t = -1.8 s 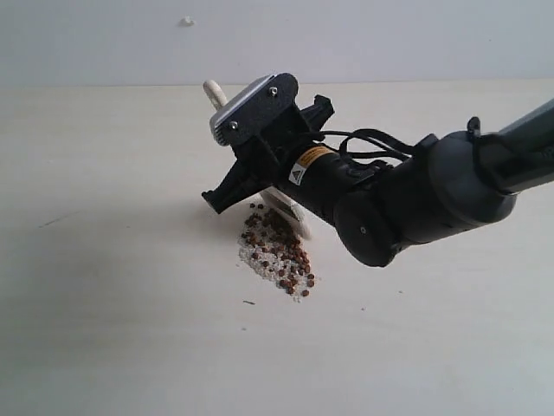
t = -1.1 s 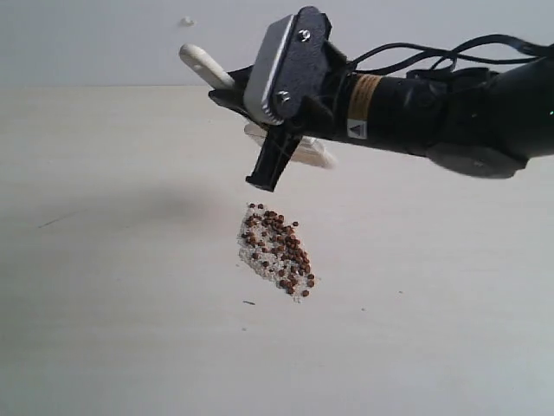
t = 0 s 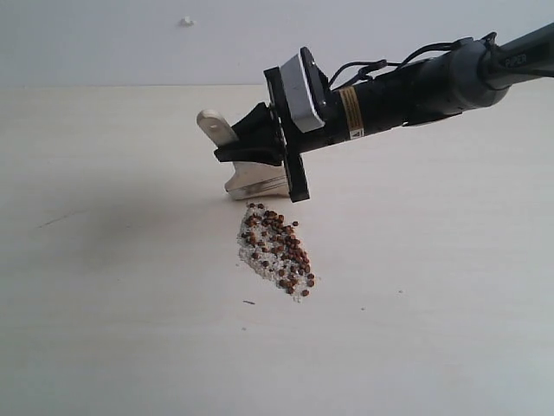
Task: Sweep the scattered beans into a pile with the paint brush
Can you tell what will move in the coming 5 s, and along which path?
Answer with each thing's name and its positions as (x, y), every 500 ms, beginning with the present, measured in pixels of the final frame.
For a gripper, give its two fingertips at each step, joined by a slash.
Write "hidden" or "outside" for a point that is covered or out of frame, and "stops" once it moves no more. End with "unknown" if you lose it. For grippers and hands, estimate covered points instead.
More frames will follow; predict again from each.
wooden paint brush: (247, 163) (252, 172) (249, 157) (314, 108) hidden hidden (313, 256) (286, 240) (286, 200) (319, 191) (306, 217)
robot's right gripper: (215, 154)/(214, 146) (215, 154)/(214, 147) (211, 129)/(211, 122) (248, 53)/(252, 48) (384, 32)/(394, 27) (357, 127)/(368, 126) (328, 185)/(339, 185) (277, 161)/(287, 162) (275, 127)/(286, 127) (305, 138)/(315, 135) (291, 150)/(300, 148)

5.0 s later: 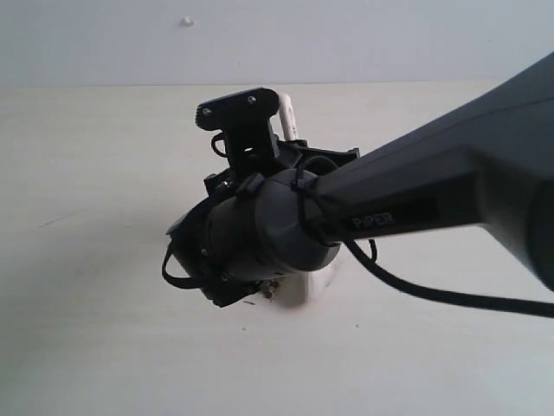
wooden paint brush: (306, 217) (285, 212) (298, 180) hidden hidden (279, 186) (252, 150) (192, 157) (210, 206) (242, 249) (243, 249)
robot's right gripper: (291, 150)/(300, 148) (275, 146)/(284, 145) (290, 110)/(301, 109) (270, 70)/(280, 66) (279, 121)/(288, 118) (260, 134)/(269, 131) (251, 55)/(263, 51) (18, 136)/(21, 118) (168, 171)/(169, 160) (193, 225)/(194, 215) (198, 210)/(201, 202)

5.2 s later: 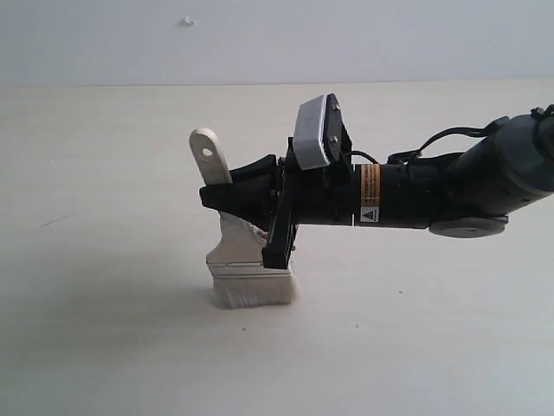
wooden paint brush: (242, 238) (276, 201) (310, 164) (356, 146) (425, 210) (395, 283) (356, 290) (349, 291) (346, 292) (358, 291) (359, 292)
robot's right gripper: (200, 195)/(203, 188) (201, 175)/(205, 168) (189, 115)/(194, 107) (370, 30)/(380, 32) (399, 146)/(409, 145) (357, 218)/(366, 220) (330, 226)/(337, 229) (327, 219)/(334, 222) (309, 233)/(315, 237) (318, 231)/(333, 239) (336, 203)/(362, 211)

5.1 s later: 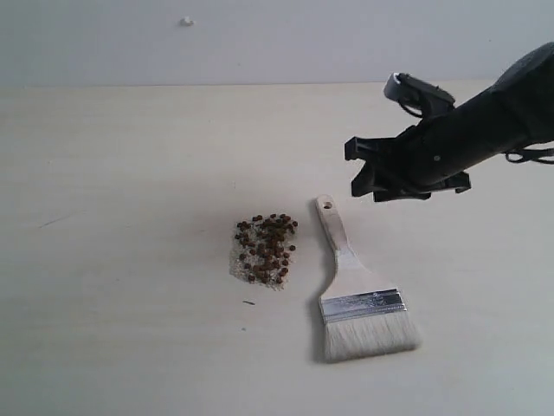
robot's right gripper: (352, 190)/(373, 196) (489, 97)/(489, 97) outside outside outside outside stops

